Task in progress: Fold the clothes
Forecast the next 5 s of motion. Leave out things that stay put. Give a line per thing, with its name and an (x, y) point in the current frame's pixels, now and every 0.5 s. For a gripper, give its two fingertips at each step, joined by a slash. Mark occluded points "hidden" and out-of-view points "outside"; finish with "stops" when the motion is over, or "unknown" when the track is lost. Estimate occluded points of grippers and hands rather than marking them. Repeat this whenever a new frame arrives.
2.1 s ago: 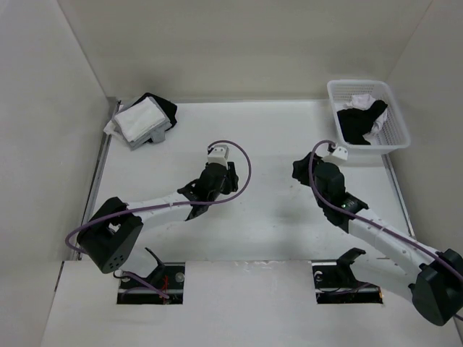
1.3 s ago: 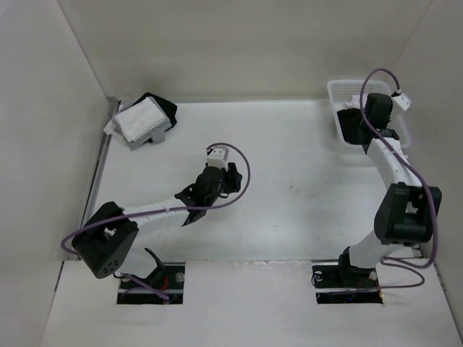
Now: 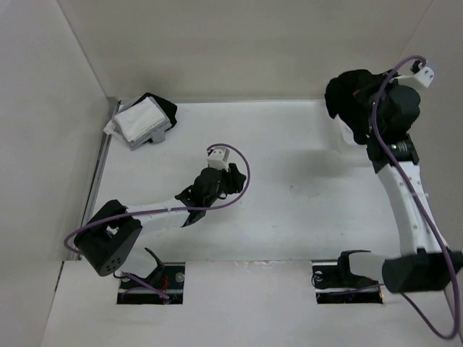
black tank top: (352, 101) (279, 151) (250, 169) (249, 169) (249, 168) (247, 169) (239, 178) (240, 191) (237, 191) stops
robot's left gripper: (235, 174)/(245, 175) (190, 160)/(199, 156) (204, 176)/(210, 174) (242, 202)/(254, 203) (253, 203)/(261, 205) (243, 183)/(245, 184) (190, 113)/(192, 113) (183, 87)/(186, 87) (196, 97)/(204, 96) (187, 170)/(196, 169) (176, 193)/(186, 190)
robot's right gripper: (364, 73)/(364, 73) (288, 105)/(288, 105) (279, 136)/(285, 139) (276, 188)/(284, 192) (266, 189)/(271, 192) (268, 178)/(268, 178) (302, 127)/(302, 127) (296, 97)/(296, 97) (274, 97)/(280, 99) (270, 172)/(270, 172) (280, 192)/(285, 194)

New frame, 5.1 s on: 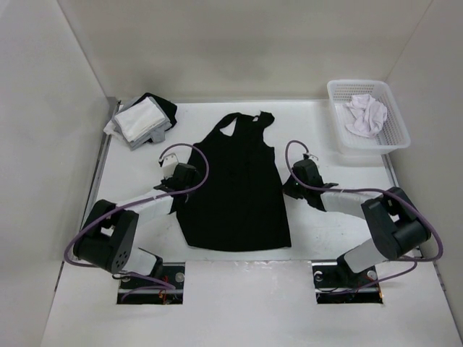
black tank top: (237, 190) (244, 172) (244, 171) (243, 172) (242, 171) (242, 171) (242, 171) (242, 171) (242, 171) (240, 171) (237, 172)
robot's left gripper: (182, 190)/(184, 189) (199, 158)/(207, 155) (186, 198)/(194, 194) (194, 193)/(196, 193) (178, 197)/(186, 194) (179, 211)/(187, 208) (185, 203)/(188, 202) (185, 206)/(189, 204) (187, 206)/(188, 205) (171, 196)/(172, 196) (175, 202)/(176, 202)
robot's right gripper: (282, 187)/(282, 187) (291, 167)/(291, 167) (290, 166)/(290, 166) (287, 168)/(287, 168) (287, 167)/(287, 167) (287, 167)/(287, 167) (286, 167)/(286, 167) (286, 166)/(286, 166) (286, 166)/(287, 167) (286, 187)/(291, 190) (288, 220)/(291, 222)

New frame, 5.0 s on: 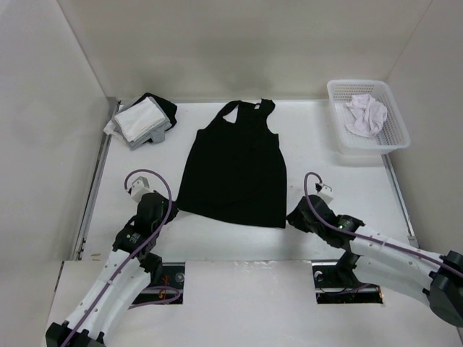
black tank top: (237, 172) (237, 172) (235, 168) (234, 164) (217, 161) (229, 173) (234, 92) (237, 127) (235, 173) (235, 165) (238, 140)
robot's left gripper: (174, 203)/(175, 202) (179, 203)/(180, 202) (179, 202)/(180, 201) (160, 161)/(161, 160) (54, 106)/(55, 105) (155, 103)/(156, 102) (148, 42)/(149, 41) (168, 145)/(168, 144) (171, 197)/(172, 196) (182, 141)/(182, 140) (181, 121)/(185, 115)
robot's right gripper: (287, 217)/(291, 219) (285, 222)/(288, 223) (283, 224)/(283, 224) (297, 179)/(297, 179) (368, 97)/(368, 97) (295, 82)/(295, 82) (313, 31)/(313, 31) (300, 157)/(300, 157) (282, 233)/(282, 233) (290, 144)/(290, 144) (282, 107)/(288, 111)

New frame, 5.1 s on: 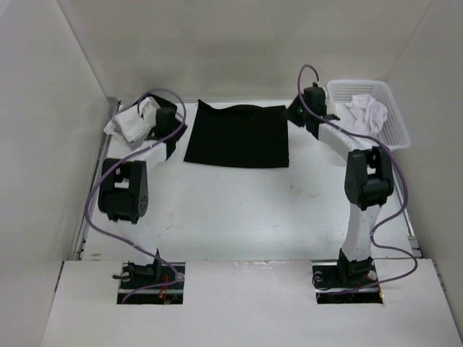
black tank top: (238, 137) (238, 136) (238, 136) (238, 136) (238, 136) (243, 147) (236, 205) (239, 203) (237, 183) (237, 189) (238, 193)
robot's left gripper: (179, 129)/(184, 124) (180, 168)/(185, 161) (186, 160)/(186, 158) (186, 160)/(186, 158) (186, 160)/(186, 159) (183, 159)/(183, 157) (158, 156)/(159, 156) (182, 157)/(183, 156) (187, 140)/(187, 139) (177, 165)/(177, 164) (176, 184)/(176, 183)
robot's right gripper: (283, 114)/(287, 117) (284, 164)/(285, 165) (284, 164)/(288, 168) (284, 163)/(288, 168) (288, 164)/(288, 164) (296, 164)/(296, 164) (310, 179)/(310, 179) (292, 161)/(292, 161) (288, 146)/(288, 146) (297, 176)/(297, 176) (293, 205)/(293, 205)

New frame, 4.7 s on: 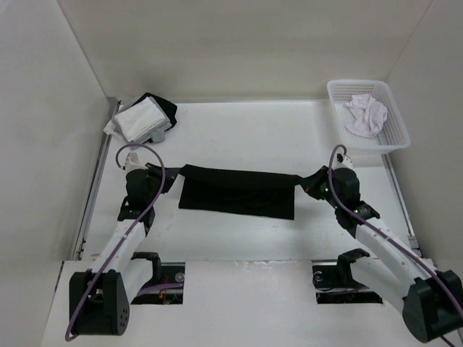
black tank top: (238, 191) (237, 195) (237, 198) (237, 198) (237, 198) (237, 198) (237, 198) (243, 197) (254, 196) (242, 197) (233, 197)
robot's left gripper: (177, 169)/(178, 168) (175, 187)/(176, 186) (171, 192)/(172, 189) (241, 193)/(243, 192) (239, 209)/(241, 208) (230, 198)/(232, 197) (217, 190)/(219, 189) (221, 193)/(223, 192) (226, 189)/(228, 188) (195, 175)/(197, 173) (189, 178)/(191, 177)
robot's right gripper: (299, 180)/(299, 180) (291, 209)/(291, 209) (290, 220)/(295, 223) (262, 196)/(262, 196) (265, 211)/(265, 211) (290, 200)/(295, 204) (293, 208)/(299, 215) (293, 209)/(293, 209) (310, 189)/(310, 189) (260, 181)/(260, 181) (213, 183)/(213, 183)

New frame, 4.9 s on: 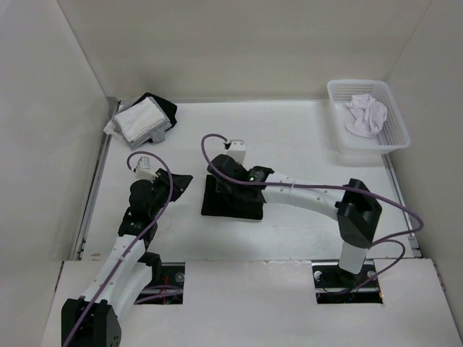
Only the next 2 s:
robot's left gripper: (189, 178)/(191, 176) (189, 181)/(191, 179) (217, 193)/(220, 192) (204, 203)/(207, 201) (183, 193)/(189, 188)
robot's right gripper: (221, 182)/(221, 182) (208, 191)/(214, 191) (246, 181)/(246, 181) (247, 177)/(247, 177) (260, 155)/(268, 157)

